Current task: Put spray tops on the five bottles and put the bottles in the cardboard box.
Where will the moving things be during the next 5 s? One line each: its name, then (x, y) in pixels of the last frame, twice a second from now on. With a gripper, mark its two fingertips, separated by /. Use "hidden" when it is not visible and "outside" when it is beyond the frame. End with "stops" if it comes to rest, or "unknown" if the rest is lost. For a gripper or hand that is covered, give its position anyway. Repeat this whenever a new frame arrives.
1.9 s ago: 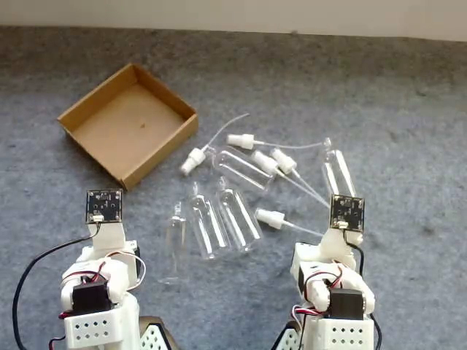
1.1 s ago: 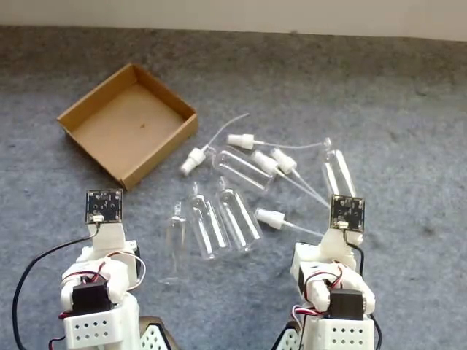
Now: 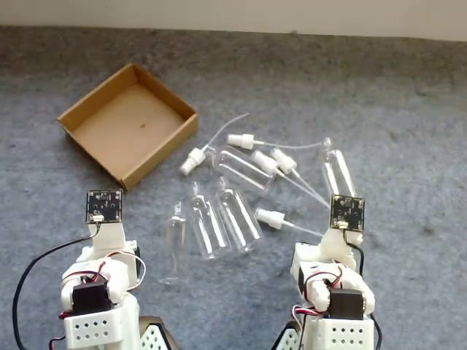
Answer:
clear plastic bottle: (175, 245) (175, 245) (175, 245) (175, 245) (175, 245) (174, 244) (171, 243) (169, 241) (166, 237) (163, 230) (160, 231)
left gripper: (114, 246)/(120, 246) (110, 241)/(117, 242) (105, 236)/(114, 237) (120, 227)/(138, 233) (140, 226)/(170, 235) (146, 233)/(181, 242) (151, 235)/(184, 243) (156, 237)/(187, 244) (155, 232)/(186, 242) (151, 223)/(182, 238) (148, 217)/(182, 235)
right gripper: (320, 246)/(326, 247) (320, 246)/(326, 247) (320, 246)/(326, 247) (320, 246)/(326, 247) (320, 246)/(326, 247) (320, 246)/(326, 247) (320, 246)/(326, 247) (320, 246)/(326, 247) (320, 245)/(327, 245) (321, 242)/(327, 242) (318, 237)/(324, 237)

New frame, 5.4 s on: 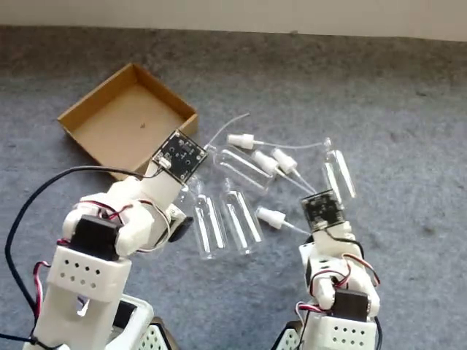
clear plastic bottle: (169, 219) (182, 208) (194, 197) (193, 187) (176, 190) stops
left gripper: (156, 201)/(193, 218) (171, 191)/(208, 209) (182, 182)/(220, 199) (176, 179)/(217, 192) (157, 177)/(201, 187) stops
right gripper: (324, 238)/(331, 237) (340, 232)/(347, 232) (354, 223)/(361, 222) (349, 196)/(358, 194) (310, 170)/(324, 163) (294, 165)/(310, 156) (286, 164)/(304, 154) (280, 165)/(298, 155) (278, 167)/(295, 157) stops

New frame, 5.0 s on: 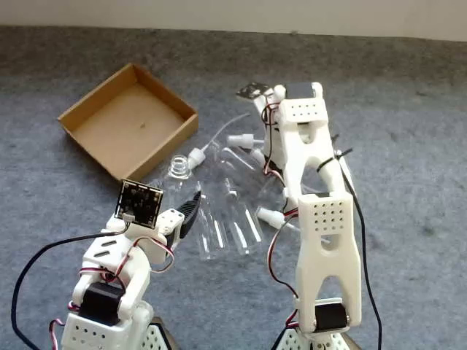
clear plastic bottle: (176, 192) (176, 192) (176, 192) (176, 192) (176, 192) (181, 195) (196, 203) (218, 209) (231, 209) (244, 213) (252, 216)
white spray top with tube: hidden hidden hidden hidden hidden hidden hidden (310, 129) (293, 126) (304, 124) (318, 121)
left gripper: (158, 180)/(201, 190) (158, 180)/(201, 190) (158, 180)/(201, 190) (158, 180)/(201, 190) (158, 180)/(201, 190) (164, 182)/(206, 193) (182, 188)/(222, 203) (204, 194)/(242, 213) (220, 191)/(258, 215) (237, 190)/(276, 219) (246, 193)/(283, 223)
right gripper: (277, 168)/(293, 157) (278, 163)/(295, 152) (282, 162)/(298, 152) (286, 165)/(300, 156) (287, 165)/(299, 157) (293, 156)/(304, 149) (306, 129)/(319, 124) (301, 101)/(319, 99) (284, 101)/(306, 100) (291, 105)/(321, 104) (304, 104)/(340, 103)

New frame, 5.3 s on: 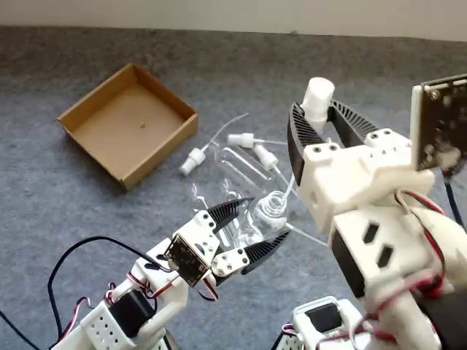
clear plastic bottle: (260, 222) (260, 222) (259, 222) (257, 221) (249, 214) stops
white spray top with tube: (309, 124) (314, 149) (314, 132) (316, 126) (321, 140) (283, 144) (296, 138) (312, 133) (310, 134) (307, 135) (293, 143)
left gripper: (254, 198)/(290, 230) (254, 198)/(290, 230) (253, 199)/(289, 232) (250, 199)/(286, 231) (242, 193)/(279, 223) stops
right gripper: (297, 105)/(330, 104) (304, 133)/(338, 131) (302, 119)/(339, 118) (303, 112)/(341, 111) (306, 128)/(347, 126) (269, 130)/(304, 123) (283, 123)/(319, 119) (299, 119)/(337, 116) (297, 120)/(334, 117) (295, 121)/(332, 118) (282, 128)/(316, 124)

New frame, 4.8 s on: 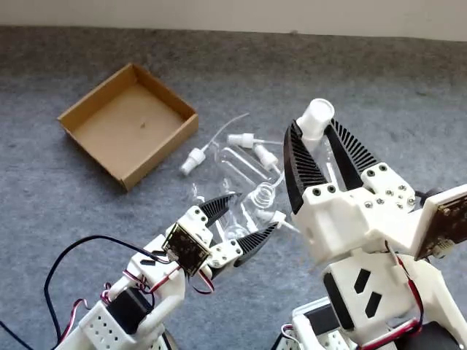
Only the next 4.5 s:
clear plastic bottle: (248, 214) (248, 214) (247, 212) (245, 210) (230, 196) (239, 201) (241, 203) (241, 203) (230, 190) (188, 167)
white spray top with tube: (306, 136) (274, 153) (267, 180) (268, 185) (244, 169) (253, 176) (251, 182) (249, 183) (237, 166) (188, 139)
left gripper: (242, 193)/(278, 223) (242, 193)/(277, 224) (242, 191)/(276, 224) (240, 189)/(275, 222) (219, 176)/(261, 198) (228, 181)/(269, 207) (232, 183)/(272, 210) (232, 183)/(272, 210) (212, 173)/(258, 195) (167, 145)/(222, 157)
right gripper: (294, 122)/(331, 119) (263, 138)/(293, 132) (261, 161)/(297, 150) (263, 166)/(305, 153) (314, 142)/(346, 136) (290, 147)/(304, 144) (274, 148)/(281, 147) (280, 157)/(286, 155) (281, 175)/(287, 173) (273, 176)/(279, 174)

